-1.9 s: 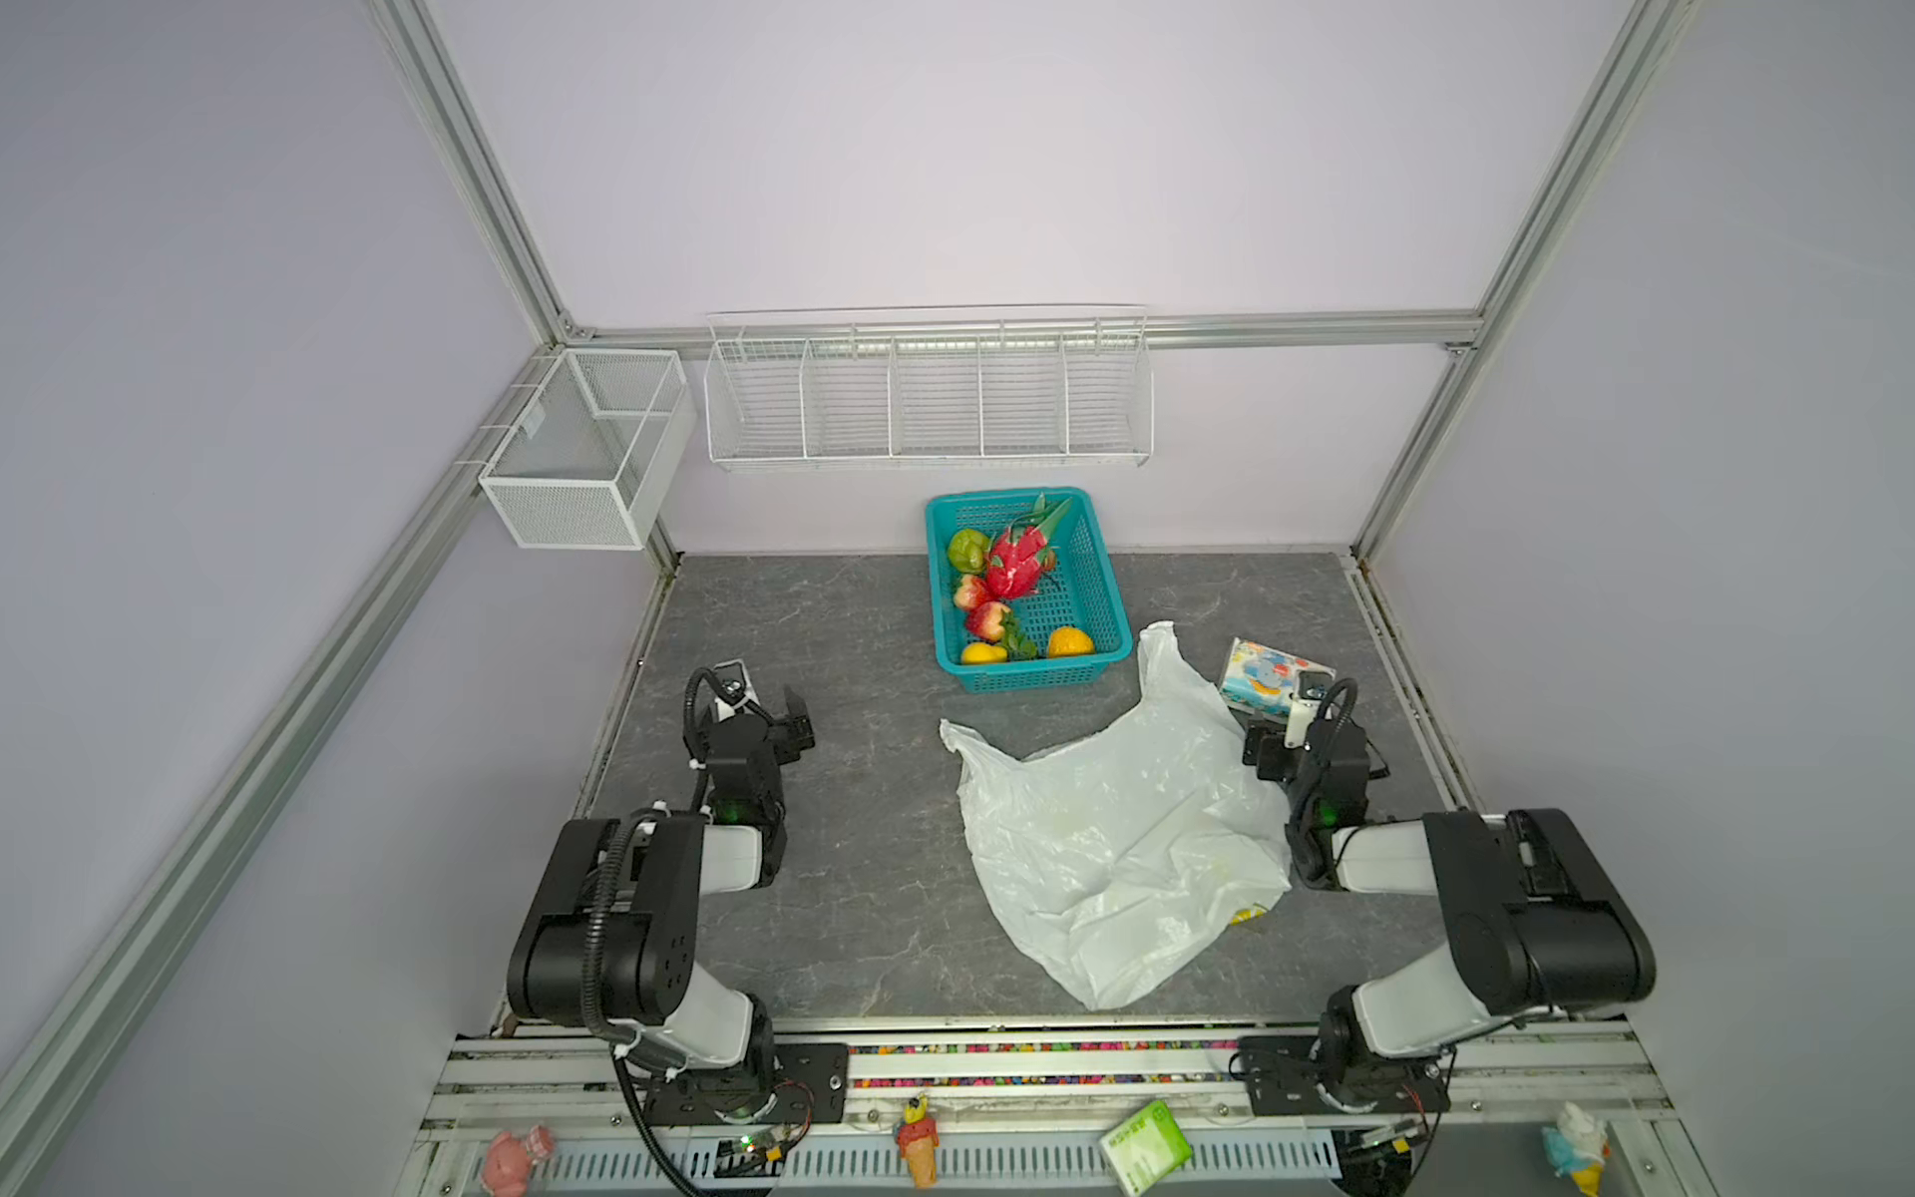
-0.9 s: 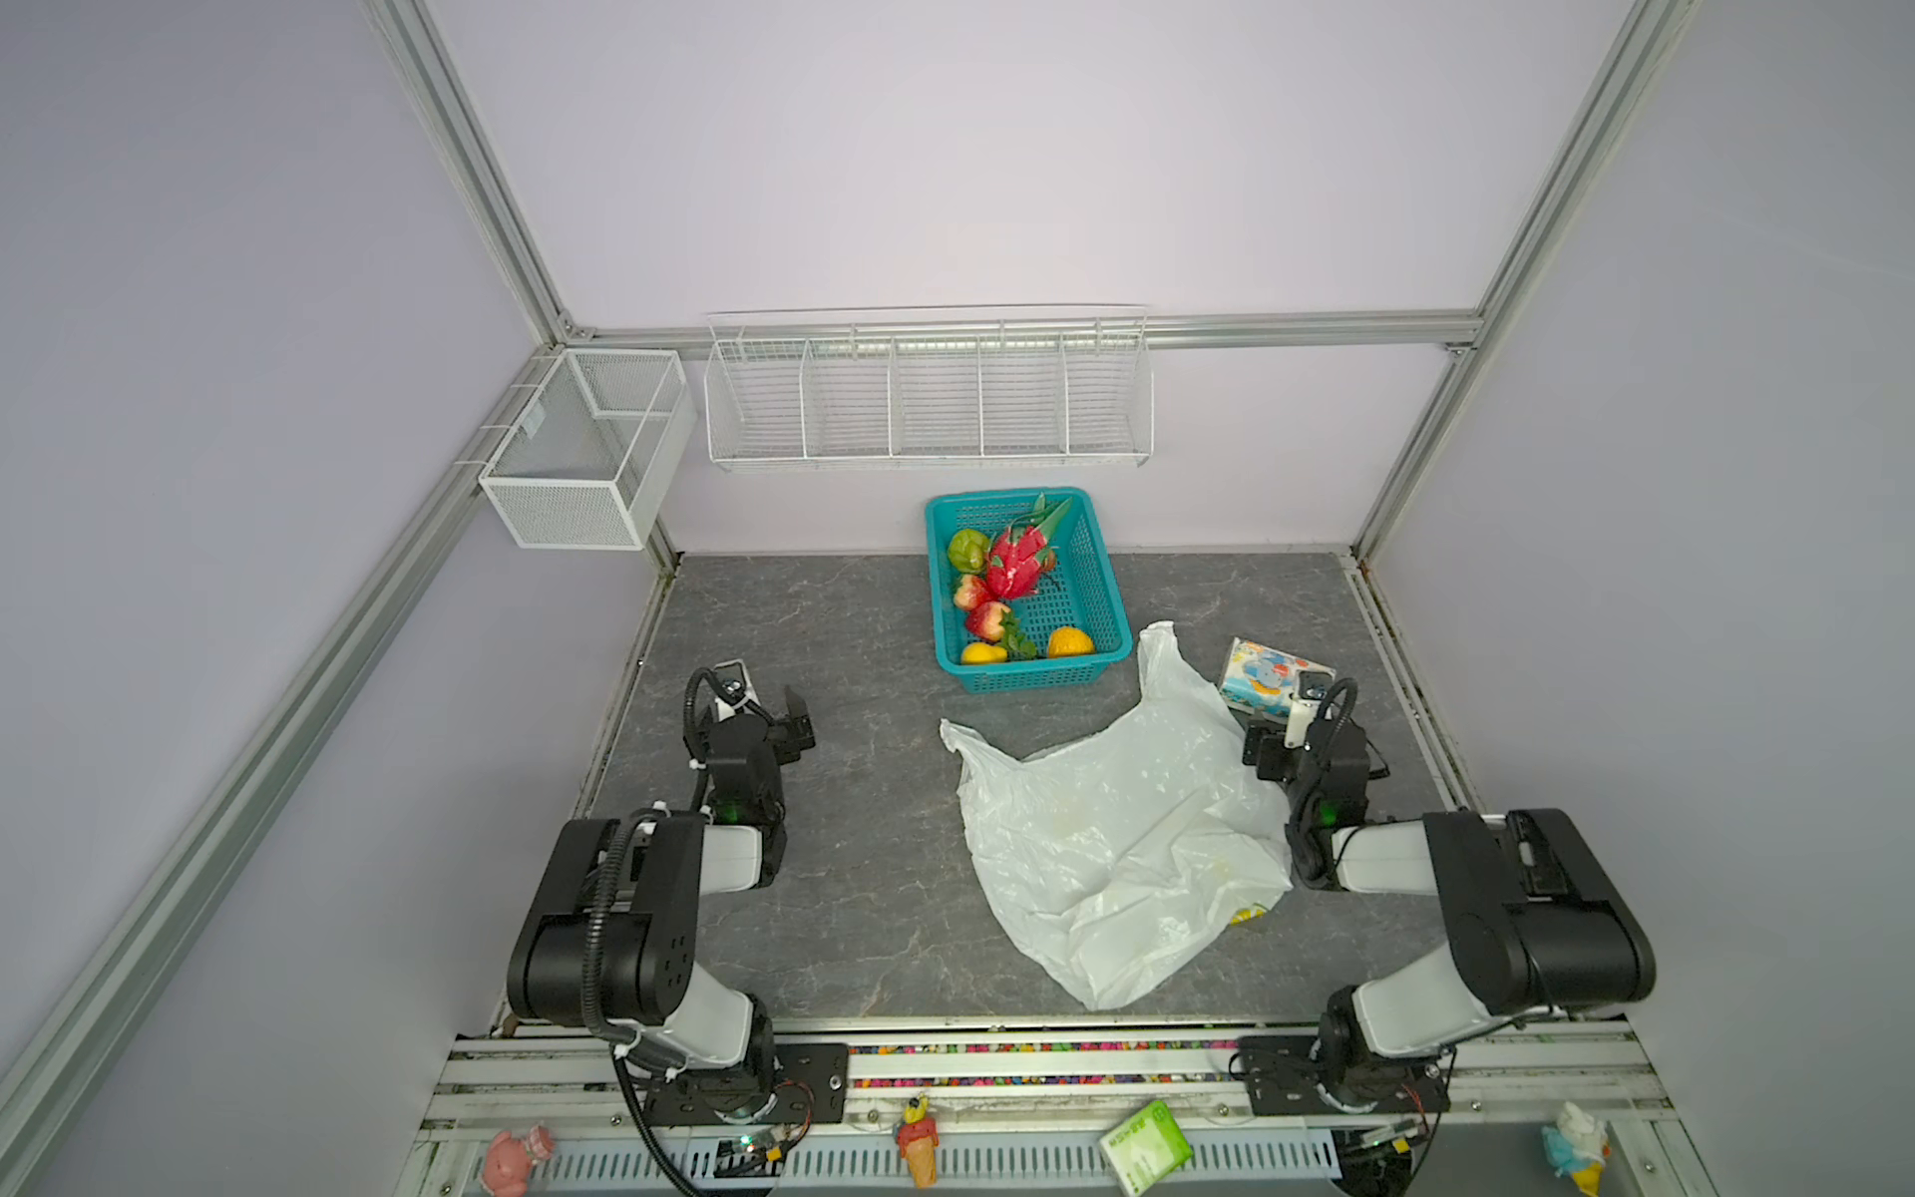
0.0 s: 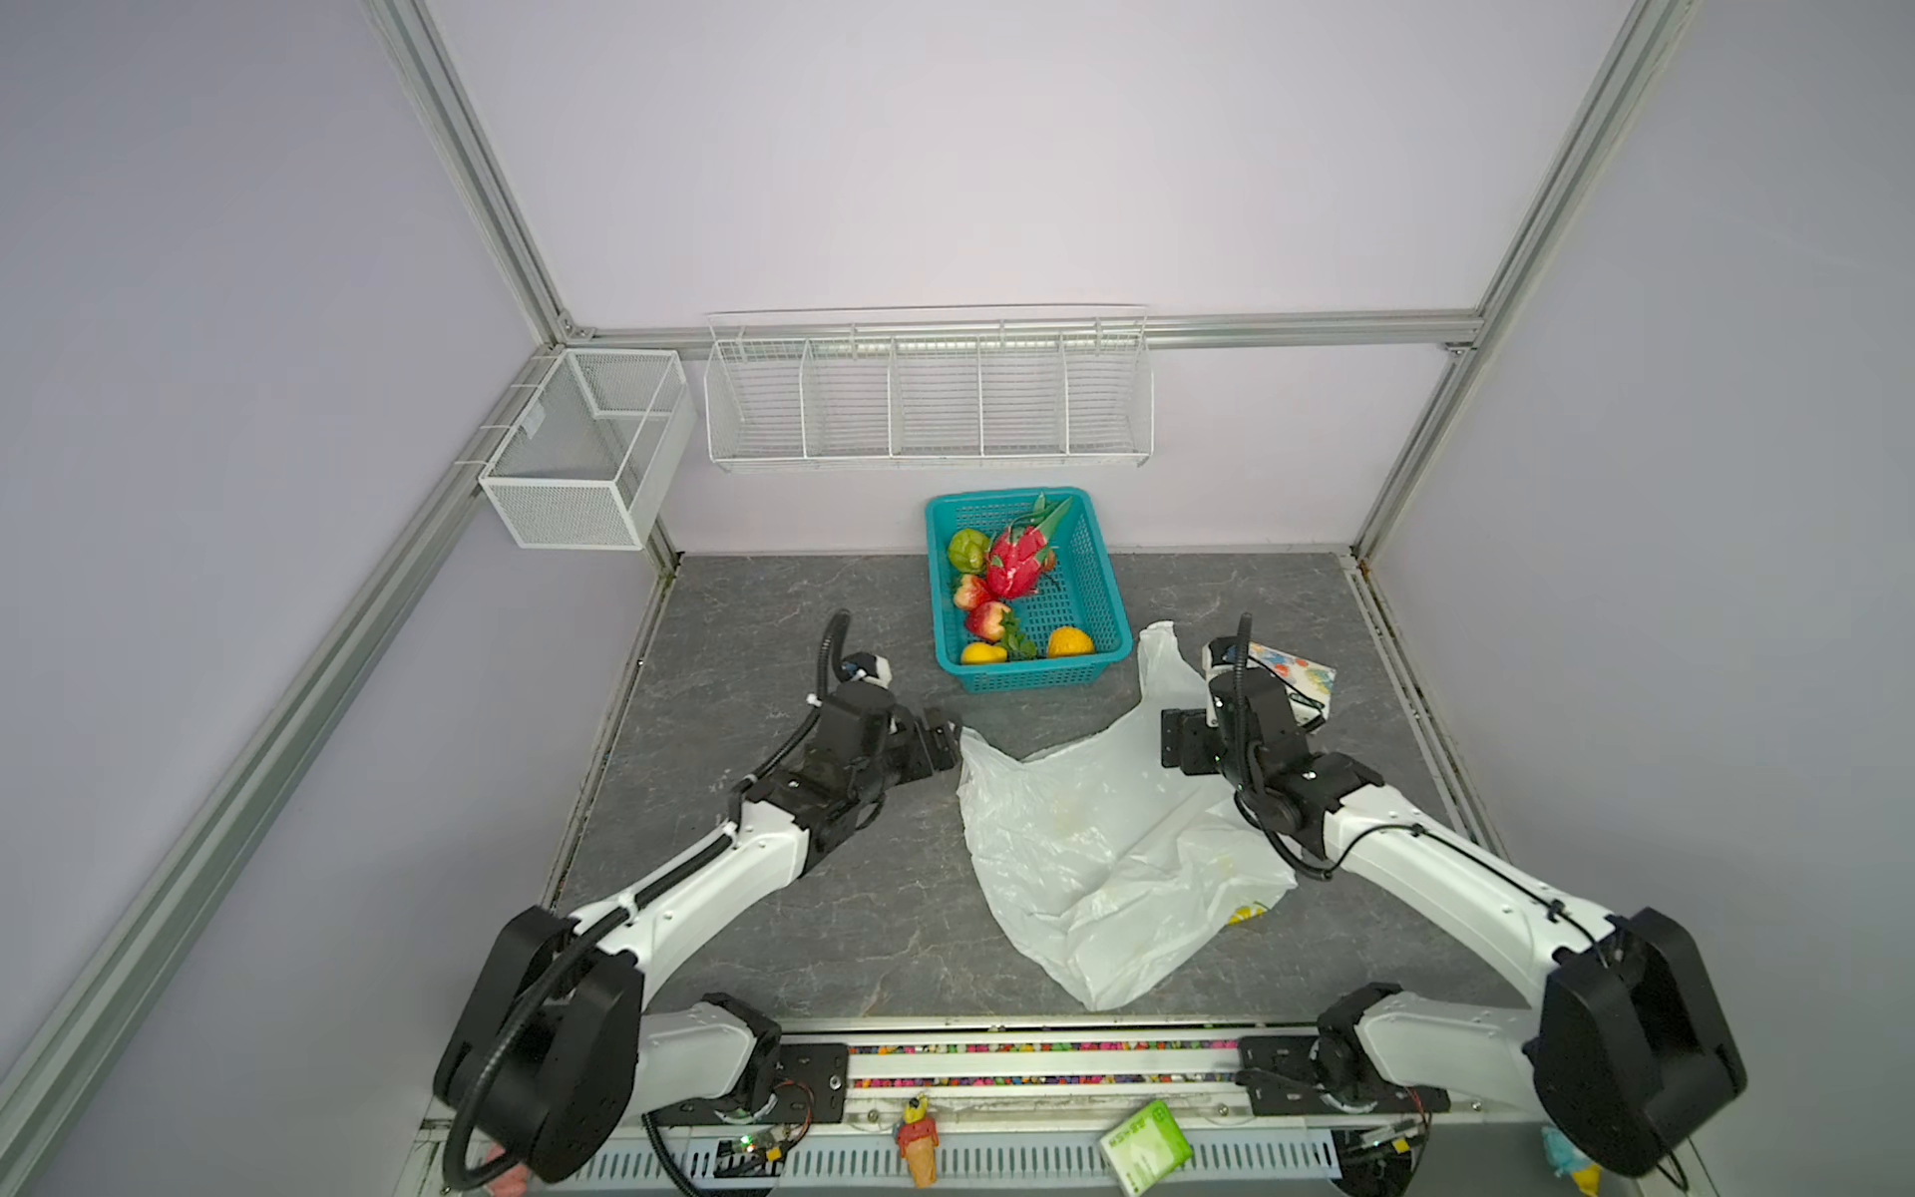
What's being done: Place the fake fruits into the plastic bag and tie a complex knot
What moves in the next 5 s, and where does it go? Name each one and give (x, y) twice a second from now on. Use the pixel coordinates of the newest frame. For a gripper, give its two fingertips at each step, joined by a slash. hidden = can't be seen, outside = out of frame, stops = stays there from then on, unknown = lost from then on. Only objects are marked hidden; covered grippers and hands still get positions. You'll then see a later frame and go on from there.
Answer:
white plastic bag: (1125, 835) (1142, 842) (1160, 846) (1169, 847) (1176, 836) (1184, 821) (1198, 793) (1211, 768) (1202, 801) (1184, 787) (1168, 787)
robot's left gripper: (898, 741)/(959, 724) (998, 775)/(1011, 772) (1051, 754)/(1053, 753) (1074, 746)/(1075, 746) (1073, 741)/(1075, 741) (1069, 740)/(1070, 740) (1002, 738)/(1057, 762) (994, 646)/(1068, 693) (1093, 616)/(1119, 642) (1105, 605)/(1107, 605) (1104, 605)/(1107, 605)
robot's right gripper: (1167, 712)/(1234, 711) (1151, 729)/(1217, 728) (1139, 717)/(1204, 727) (1136, 703)/(1201, 717) (1148, 703)/(1187, 711) (1180, 701)/(1181, 701) (1255, 654)/(1257, 654) (1210, 648)/(1211, 647) (1195, 664)/(1197, 663) (1164, 688)/(1212, 670) (1104, 738)/(1177, 714)

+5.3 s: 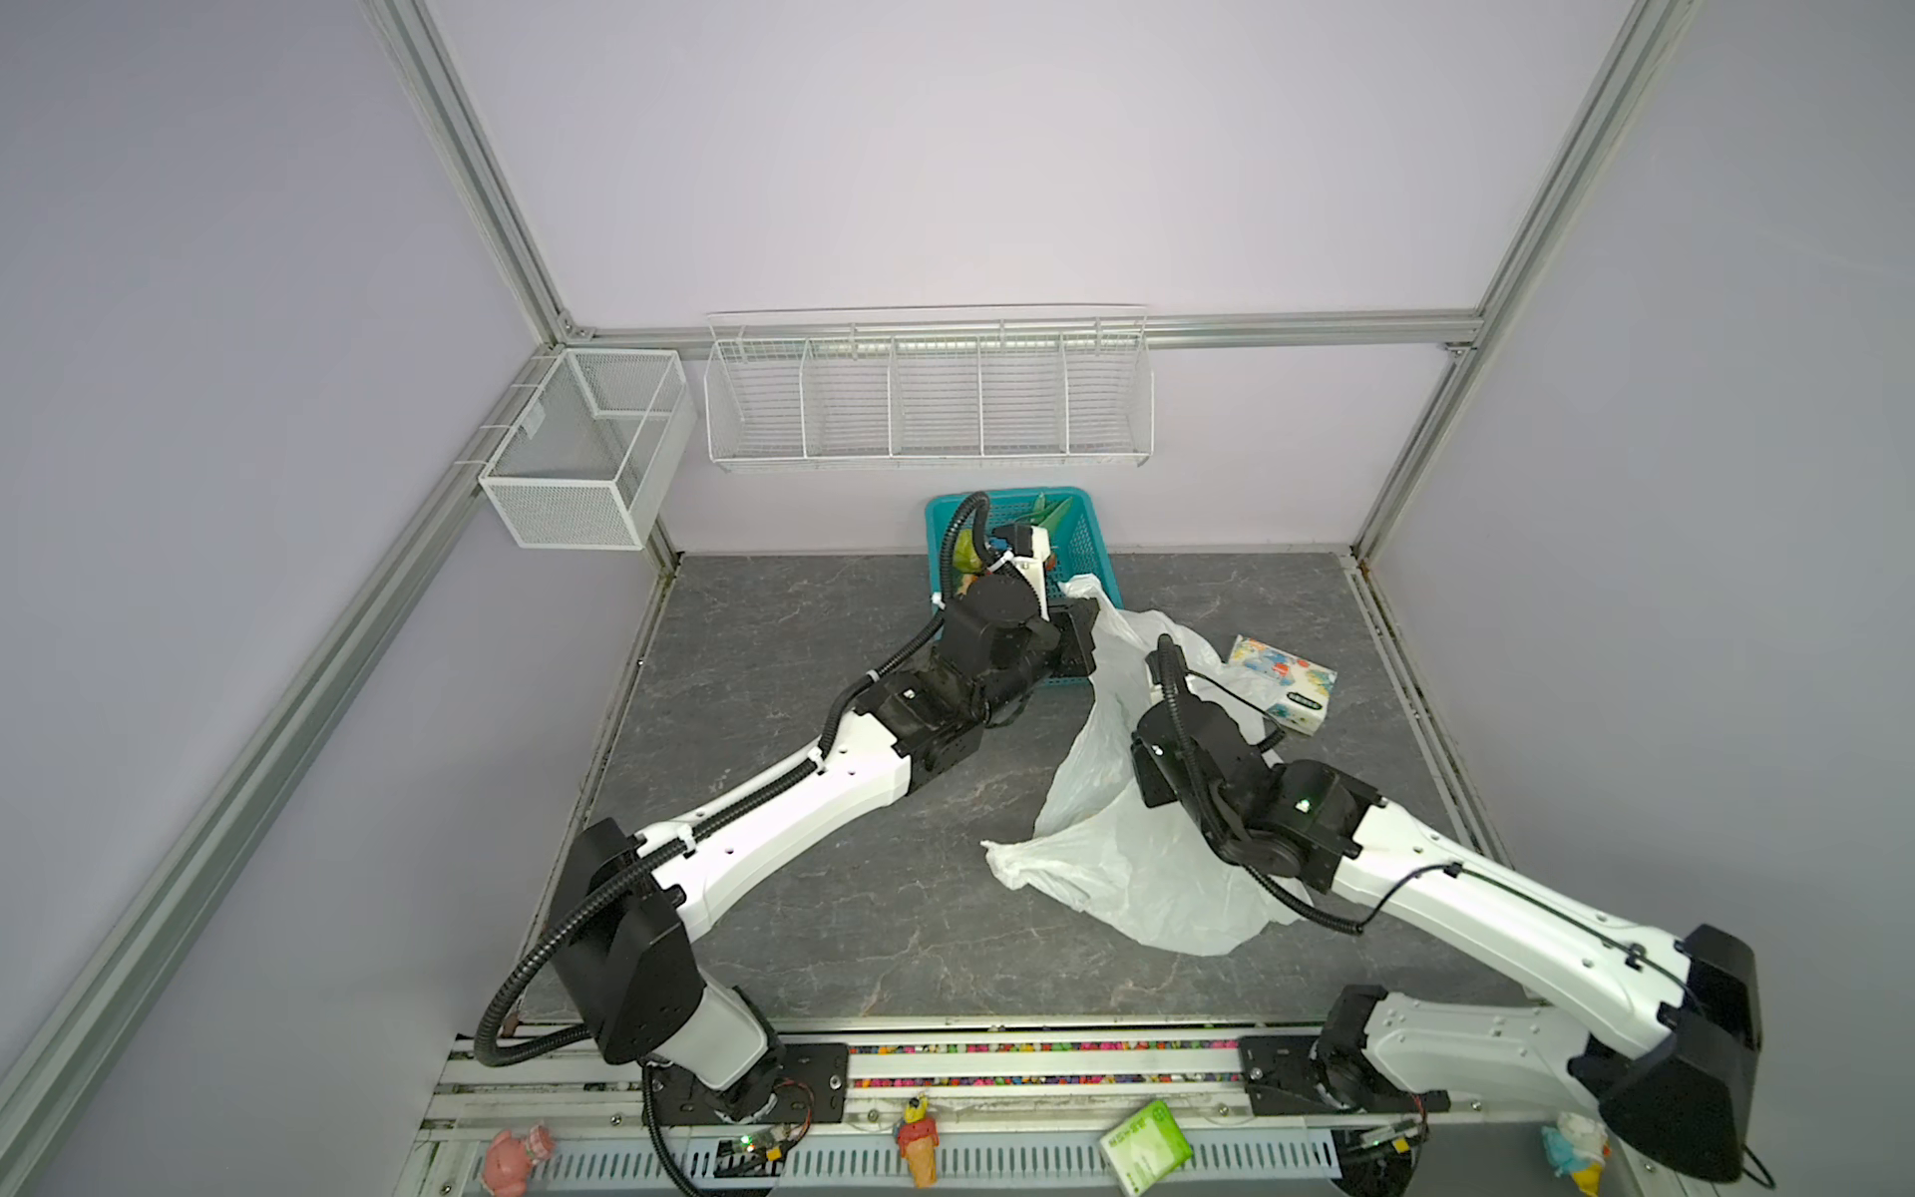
white plastic bag: (1158, 787) (1163, 775) (1168, 762) (1178, 751) (1198, 747) (1229, 762) (1204, 750) (1206, 755) stops
teal plastic basket: (1026, 587) (1026, 587) (1026, 587) (1026, 587) (1026, 587) (1026, 587) (1026, 587) (1012, 589) (993, 593) stops
orange fruit with leafy stem: hidden hidden (990, 649) (990, 649) (990, 649) (990, 649) (990, 649) (971, 647) (946, 646) stops
plain orange fruit: hidden hidden hidden hidden hidden (1068, 643) (1068, 643) (1048, 647) (1026, 655) stops
robot's left gripper: (1093, 606)/(1095, 606) (1024, 649)/(1070, 651) (1002, 745)/(1058, 748) (1019, 740)/(1052, 734) (1013, 739)/(1047, 736) (952, 626)/(1009, 628) (973, 595)/(1023, 604) (957, 622)/(1002, 631) (901, 639)/(948, 644) (907, 635)/(958, 642) (919, 650)/(970, 656)
robot's right gripper: (1144, 725)/(1180, 717) (1265, 697)/(1266, 697) (1241, 692)/(1243, 692) (1223, 671)/(1224, 671) (1249, 668)/(1251, 669) (1274, 662)/(1275, 662) (1257, 655)/(1258, 655) stops

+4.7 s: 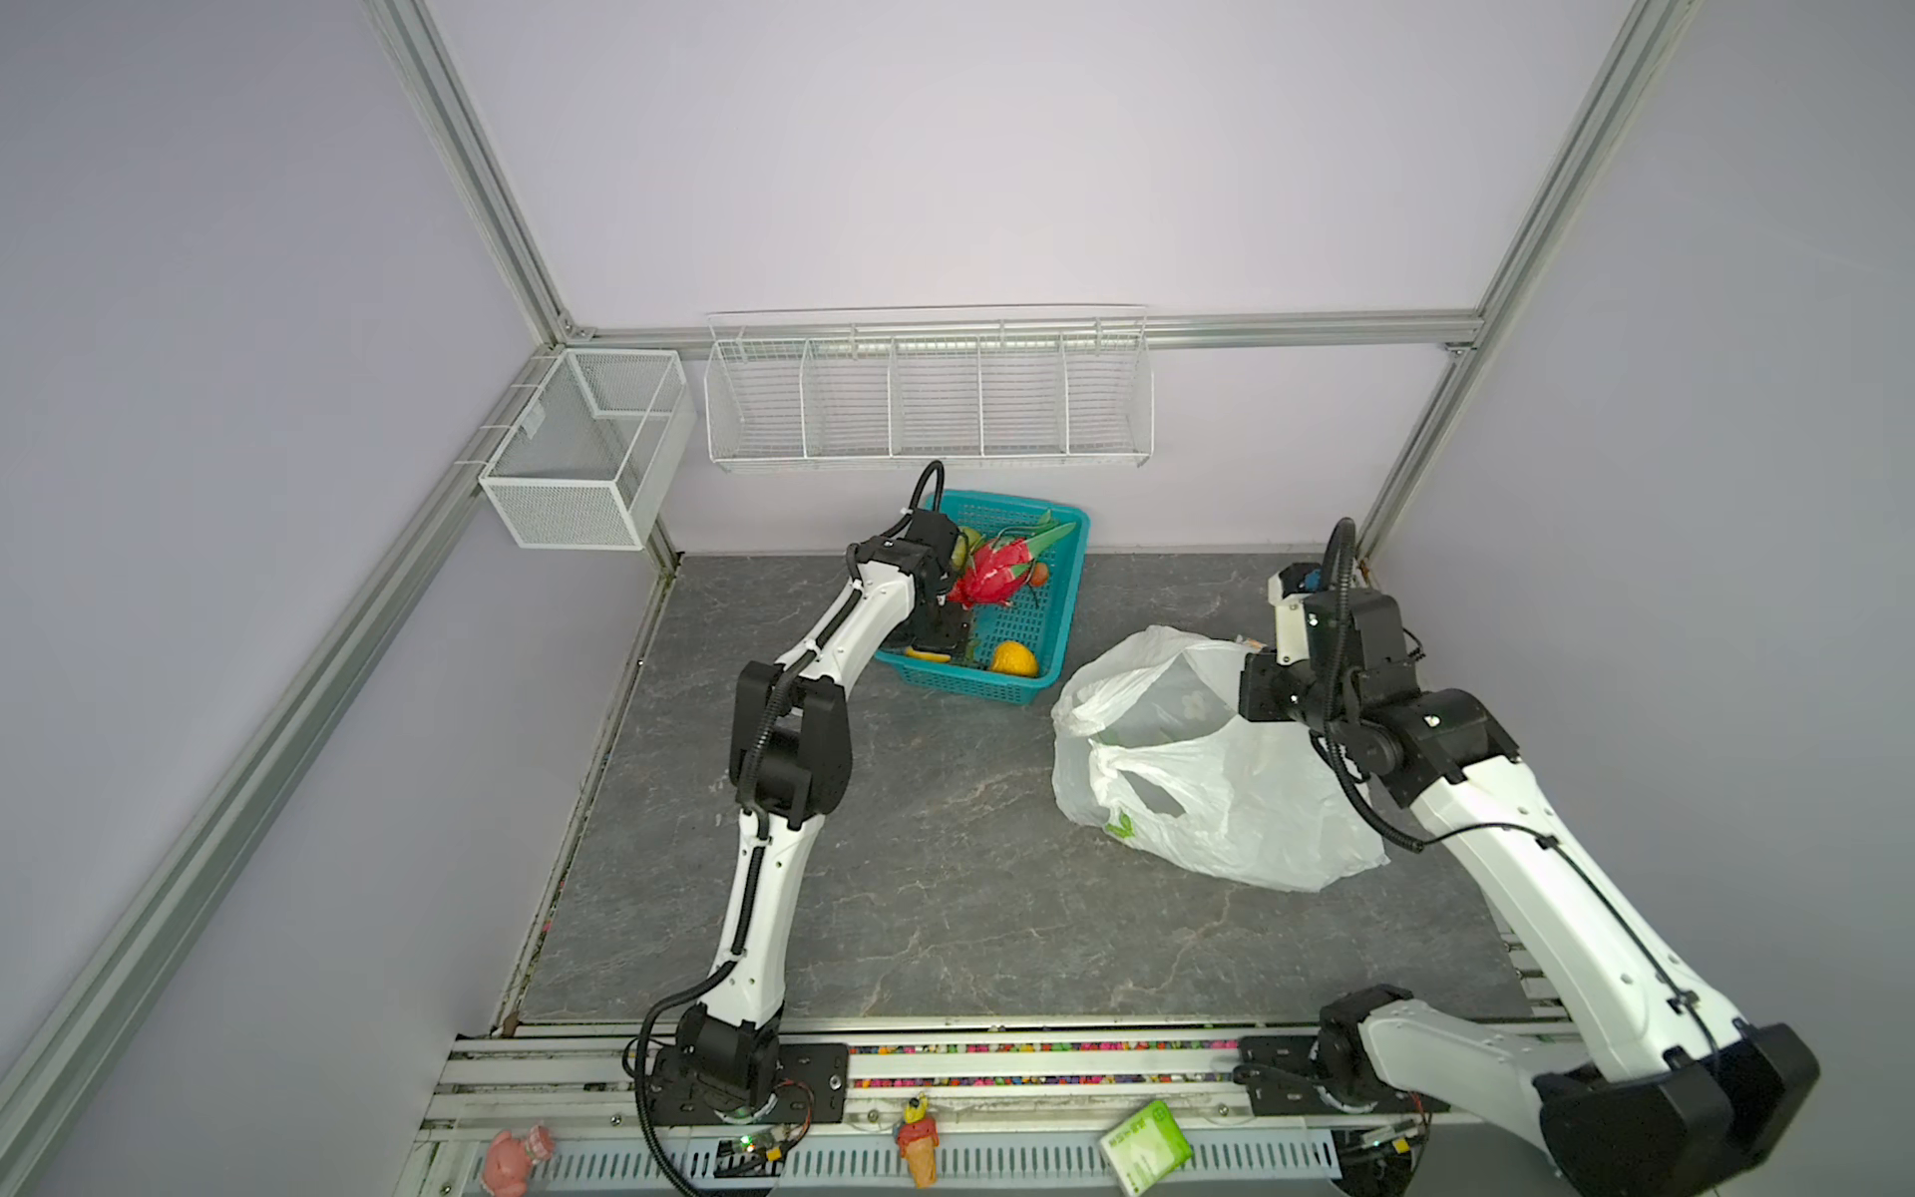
white plastic bag: (1212, 760) (1215, 763) (1215, 763) (1215, 763) (1212, 763) (1205, 763) (1197, 762) (1206, 746) (1236, 712) (1204, 759) (1182, 797)
orange fruit with leafy stem: (934, 646) (937, 646) (937, 646) (943, 644) (980, 663) (1050, 686) (1116, 702) (1125, 719) (1101, 721) (1090, 704) (1083, 694)
robot's left gripper: (909, 644)/(961, 651) (925, 653)/(976, 659) (929, 662)/(976, 670) (933, 656)/(973, 662) (921, 639)/(965, 643) (1018, 696)/(1063, 713) (1112, 692)/(1153, 712) (1093, 738)/(1134, 758) (1069, 723)/(1111, 731) (1071, 709)/(1111, 710) (1063, 705)/(1103, 708)
robot's right gripper: (1253, 661)/(1255, 661) (1250, 664)/(1251, 664) (1249, 665)/(1251, 665) (1249, 665)/(1251, 665) (1246, 664)/(1248, 664) (1230, 663)/(1232, 663) (1209, 670)/(1211, 670) (1215, 668)/(1217, 668) (1206, 678)/(1208, 678) (1196, 708)/(1197, 708) (1176, 714)/(1177, 713)

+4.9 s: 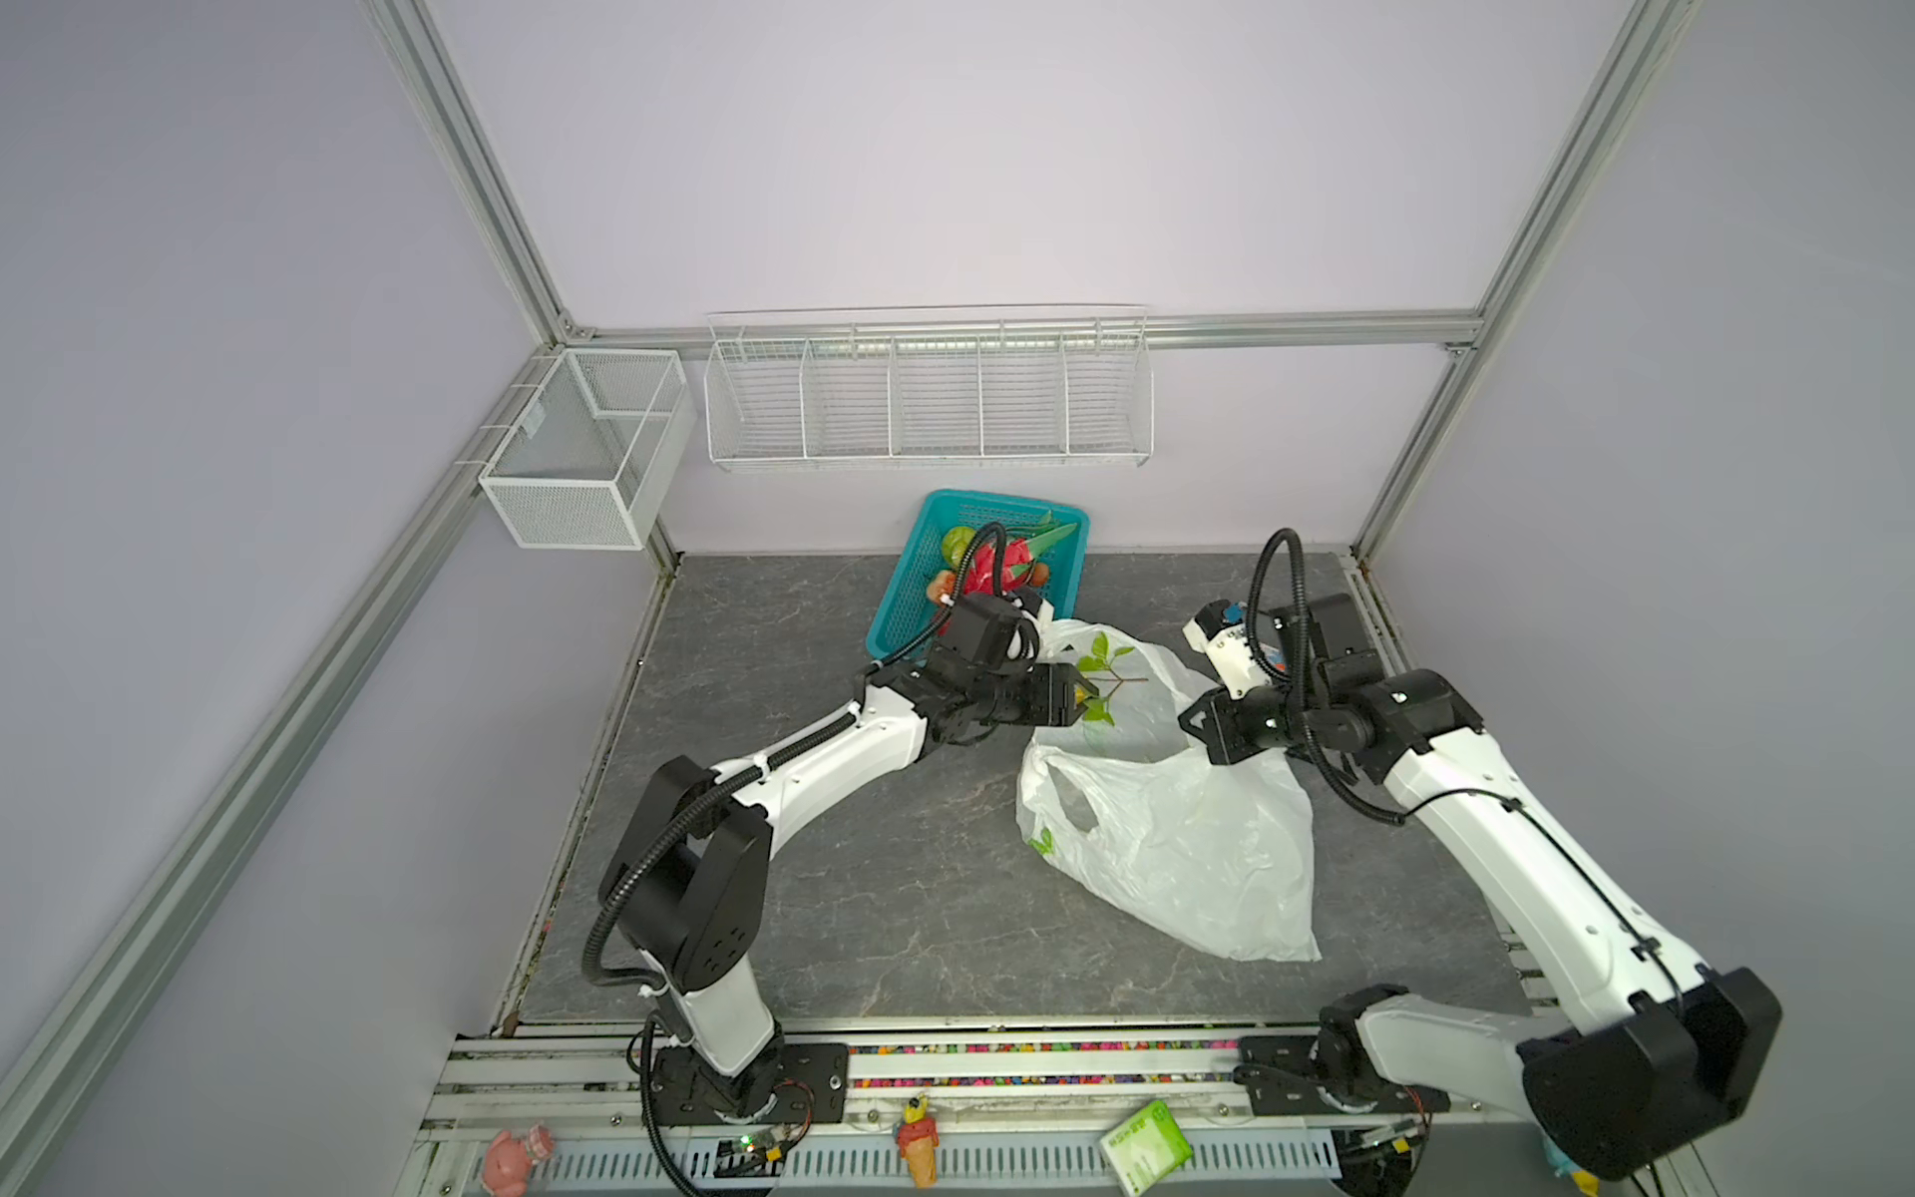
white plastic bag: (1176, 799) (1221, 781) (1194, 745) (1192, 738) (1172, 760) (1164, 761) (1155, 762) (1156, 766) (1183, 776) stops
orange fruit with leafy stem: (1080, 688) (1104, 733) (1089, 754) (1093, 757) (1102, 757) (1109, 753) (1117, 748) (1125, 748) (1137, 760) (1148, 767) (1155, 760)
robot's left gripper: (1056, 697)/(1096, 699) (1083, 750)/(1123, 758) (1058, 761)/(1097, 769) (1066, 757)/(1106, 776) (1072, 742)/(1111, 775) (1077, 721)/(1118, 748) (1083, 734)/(1124, 755) (1085, 727)/(1141, 756) (1117, 721)/(1155, 748) (1041, 652)/(1080, 674) (980, 586)/(1029, 594)
robot's right gripper: (1181, 717)/(1182, 716) (1149, 686)/(1150, 686) (1162, 665)/(1163, 666) (1143, 668)/(1144, 669) (1142, 666)/(1143, 666) (1130, 681)/(1130, 681) (1134, 682)/(1135, 682) (1160, 690)/(1161, 691) (1182, 699)/(1183, 699) (1205, 688)/(1207, 688) (1207, 689)/(1208, 690)

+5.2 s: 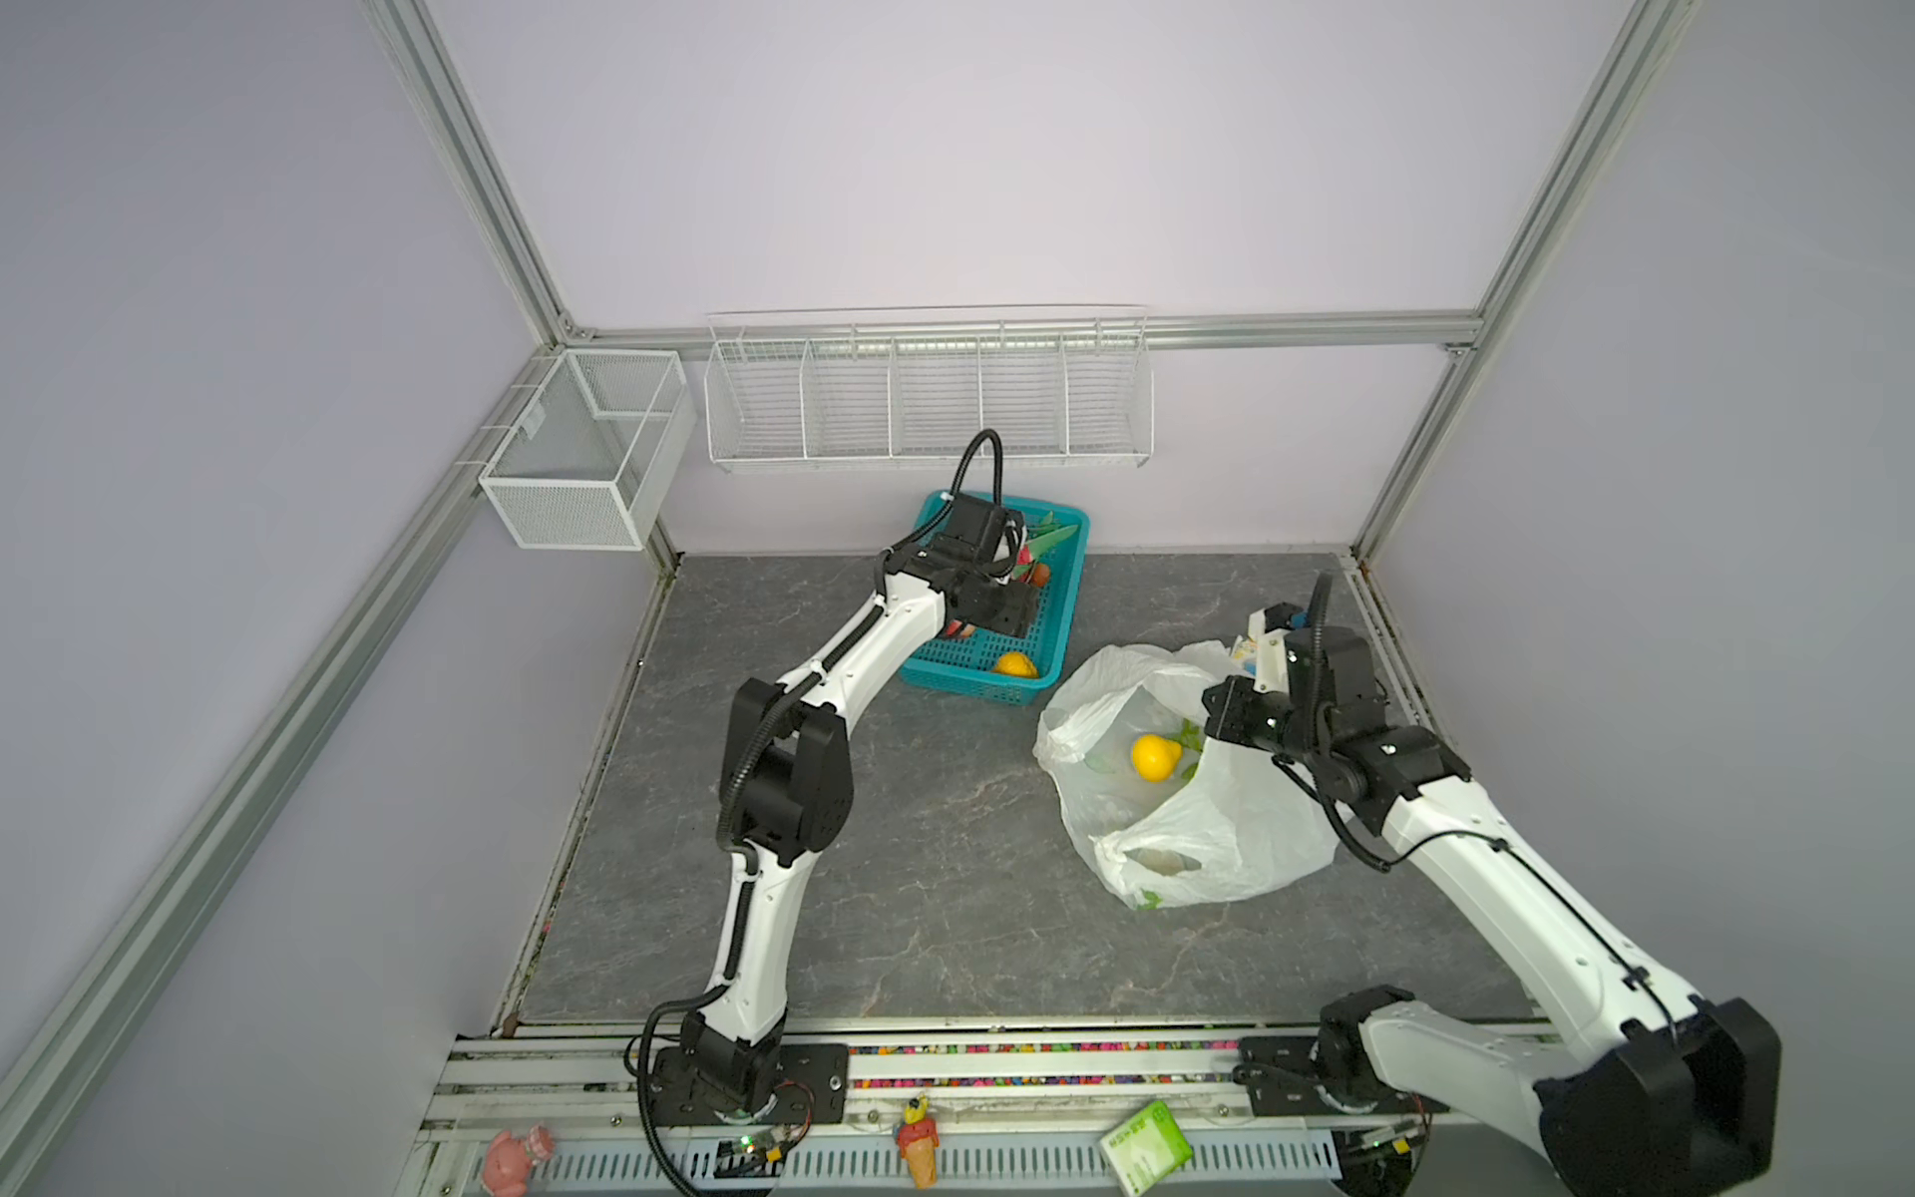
plain orange fruit: (1014, 664) (1007, 663) (988, 659) (977, 658) (969, 658) hidden (946, 649) (1007, 702) (1089, 799) hidden hidden
robot's left gripper: (992, 603)/(1037, 617) (996, 646)/(1036, 667) (972, 639)/(1012, 659) (957, 639)/(1004, 657) (958, 649)/(1005, 674) (952, 663)/(985, 682) (948, 630)/(984, 645) (982, 668)/(1024, 681) (1096, 752)/(1135, 772) (1118, 745)/(1157, 757) (1149, 779)/(1186, 783)
robot's right gripper: (1207, 690)/(1208, 690) (1206, 691)/(1208, 692) (1203, 693)/(1204, 693) (1201, 692)/(1202, 693) (1197, 692)/(1198, 693) (1193, 694)/(1194, 694) (1190, 696)/(1191, 696) (1189, 695)/(1190, 696) (1180, 696)/(1181, 696) (1176, 692)/(1178, 692) (1166, 687)/(1167, 687)

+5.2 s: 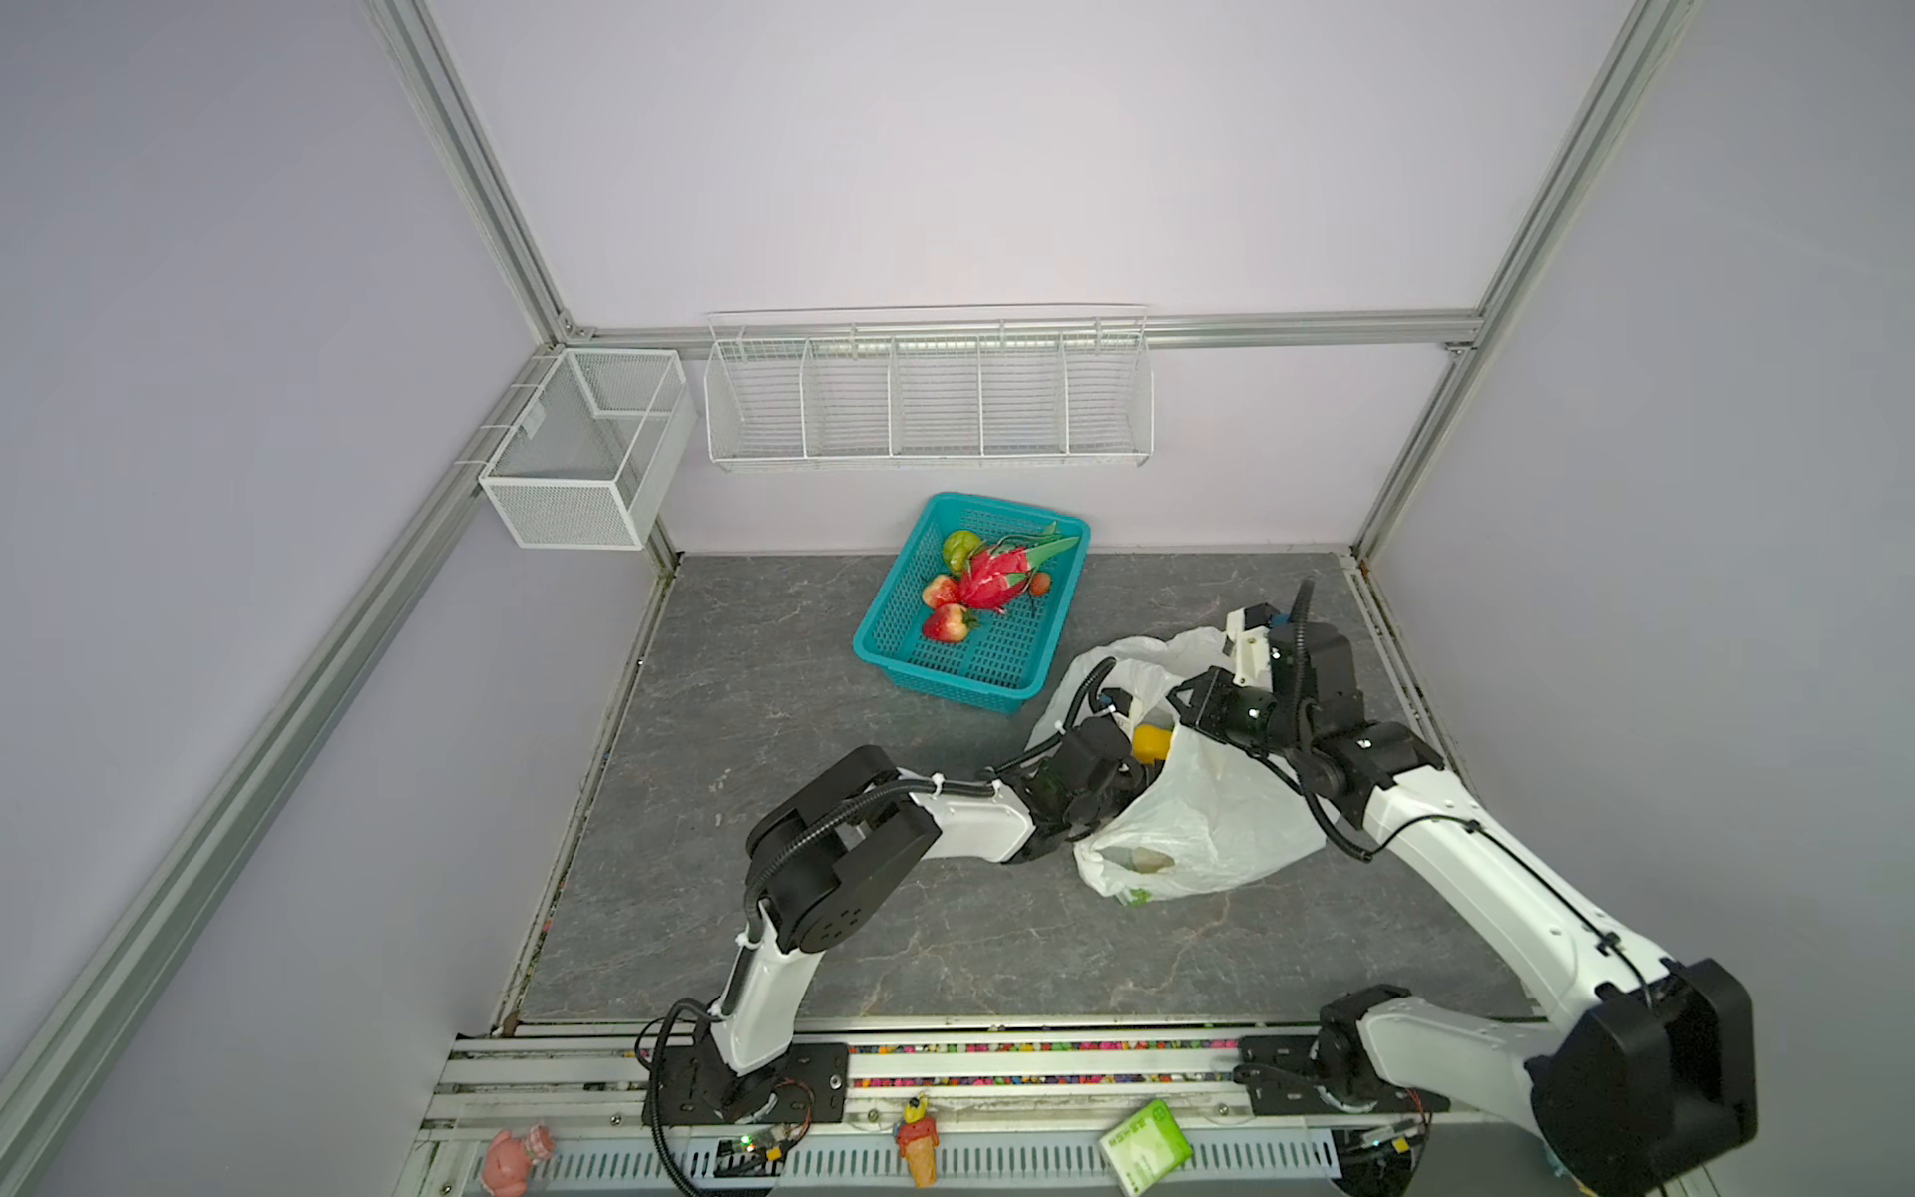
robot's left gripper: (1145, 777)/(1193, 783) (1119, 775)/(1169, 792) (1044, 838)/(1081, 853) (1069, 834)/(1103, 839) (1103, 820)/(1105, 820) (1148, 764)/(1149, 764) (1079, 758)/(1107, 767) (980, 712)/(1033, 736) (899, 586)/(955, 597) (929, 588)/(975, 614) (939, 608)/(980, 635)
robot's right gripper: (1170, 687)/(1171, 687) (1185, 698)/(1187, 698) (1184, 705)/(1186, 705) (1183, 705)/(1184, 705) (1182, 704)/(1183, 705) (1255, 666)/(1257, 666) (1250, 676)/(1252, 676) (1234, 669)/(1236, 669) (1217, 667)/(1218, 667) stops

